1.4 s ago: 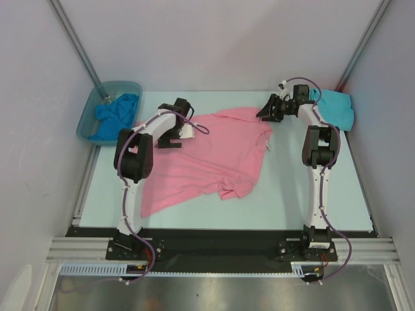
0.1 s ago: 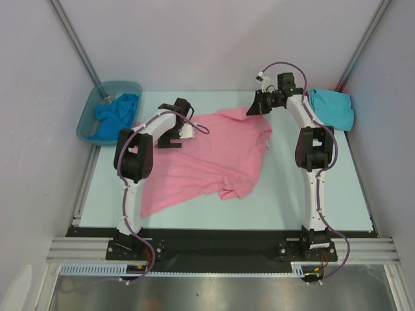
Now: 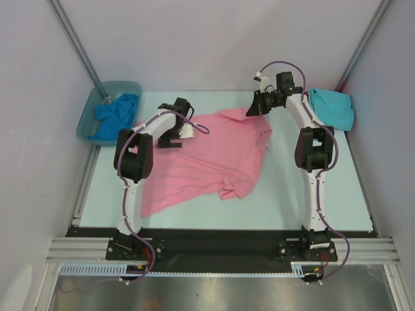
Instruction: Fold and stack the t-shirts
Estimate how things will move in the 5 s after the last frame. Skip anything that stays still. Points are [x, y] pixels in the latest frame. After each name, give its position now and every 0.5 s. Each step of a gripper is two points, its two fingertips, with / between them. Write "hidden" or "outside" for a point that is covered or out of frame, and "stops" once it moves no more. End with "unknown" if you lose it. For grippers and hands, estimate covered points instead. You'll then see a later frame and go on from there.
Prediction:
robot's right gripper: [246, 115]/[246, 115] [250, 133]/[250, 133] [249, 146]/[252, 140] [252, 130]/[258, 125] [250, 123]/[257, 118] [248, 130]/[253, 126] [246, 134]/[251, 131] [248, 134]/[248, 134] [238, 122]/[238, 122] [249, 112]/[249, 112] [249, 99]/[249, 99]

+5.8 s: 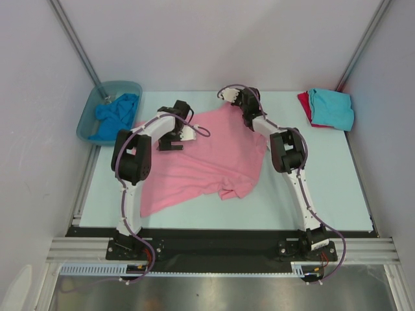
pink t-shirt: [202, 155] [202, 155] [202, 154] [202, 153] [202, 153] [202, 153] [202, 153] [201, 153] [201, 152] [198, 149] [196, 147]
robot's left gripper: [157, 130]/[159, 149] [158, 130]/[159, 149] [157, 132]/[159, 151] [158, 138]/[160, 157] [160, 138]/[162, 157] [160, 138]/[163, 158] [159, 138]/[162, 157] [161, 140]/[163, 159] [160, 139]/[163, 159] [159, 153]/[161, 173] [162, 159]/[163, 179]
robot's right gripper: [245, 91]/[245, 91] [241, 95]/[247, 84] [244, 110]/[254, 95] [261, 174]/[263, 159] [260, 184]/[259, 168] [261, 185]/[260, 170] [260, 182]/[259, 164] [259, 194]/[256, 176] [250, 176]/[250, 176] [253, 158]/[253, 158] [245, 142]/[245, 142]

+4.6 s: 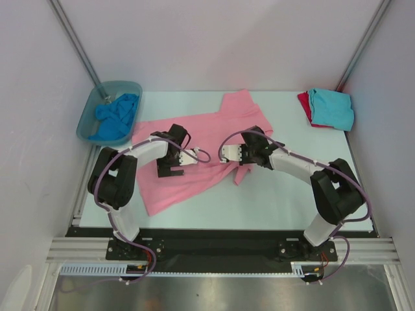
robot's left gripper: [159, 155]/[161, 175] [162, 161]/[163, 180] [163, 162]/[163, 181] [162, 163]/[163, 182] [163, 162]/[163, 182] [163, 163]/[163, 182] [162, 168]/[163, 187] [161, 167]/[162, 187] [158, 168]/[160, 187] [148, 169]/[158, 184] [140, 166]/[154, 178]
robot's right gripper: [252, 152]/[252, 152] [243, 142]/[243, 142] [227, 137]/[226, 125] [235, 138]/[238, 121] [241, 155]/[242, 140] [235, 158]/[236, 147] [233, 150]/[233, 144] [235, 143]/[235, 143] [234, 145]/[236, 136] stops

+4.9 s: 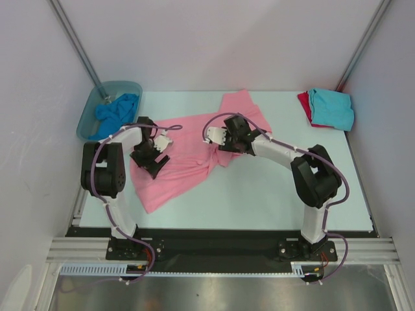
robot's right gripper: [235, 146]/[236, 137] [230, 151]/[231, 142] [228, 147]/[228, 147] [215, 134]/[215, 134] [200, 141]/[200, 141] [197, 153]/[197, 153] [195, 167]/[193, 152] [219, 159]/[223, 149] [209, 173]/[211, 162] [204, 174]/[206, 163] [200, 175]/[201, 169]

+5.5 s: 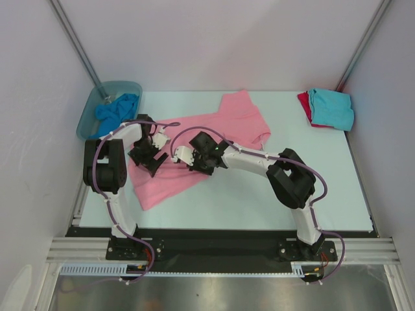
robot's left gripper: [138, 165]/[152, 176] [138, 165]/[152, 176] [138, 163]/[151, 174] [137, 159]/[150, 171] [137, 158]/[150, 171] [138, 155]/[150, 167] [141, 153]/[153, 166] [143, 152]/[155, 166] [144, 152]/[155, 165] stops
robot's right gripper: [202, 172]/[202, 172] [213, 151]/[213, 151] [254, 114]/[254, 114] [271, 117]/[272, 115] [266, 134]/[279, 129] [276, 134]/[283, 137] [270, 137]/[274, 140] [266, 142]/[270, 146] [265, 141]/[267, 143] [265, 144]/[265, 144] [276, 131]/[276, 131]

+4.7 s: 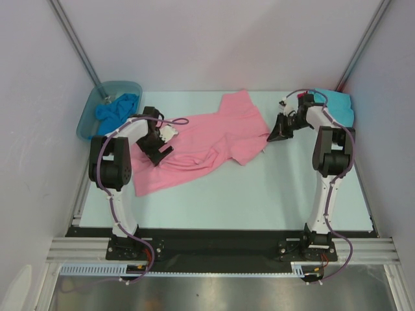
pink t-shirt: [196, 143] [199, 143] [202, 146] [206, 151] [207, 155] [207, 156] [203, 155] [197, 152] [193, 152] [200, 153] [207, 154]
robot's left gripper: [145, 152]/[157, 165] [147, 149]/[157, 164] [147, 144]/[155, 160] [152, 144]/[154, 161] [152, 144]/[154, 161] [153, 145]/[154, 162] [154, 147]/[154, 163] [156, 148]/[156, 164] [157, 149]/[157, 166] [157, 150]/[157, 166] [158, 145]/[158, 161]
robot's right gripper: [268, 140]/[268, 140] [270, 151]/[270, 151] [275, 173]/[275, 173] [284, 191]/[284, 191] [292, 207]/[292, 207] [288, 215]/[288, 215] [248, 162]/[248, 162] [213, 161]/[213, 161] [197, 159]/[197, 159] [261, 147]/[261, 147] [294, 194]/[294, 194]

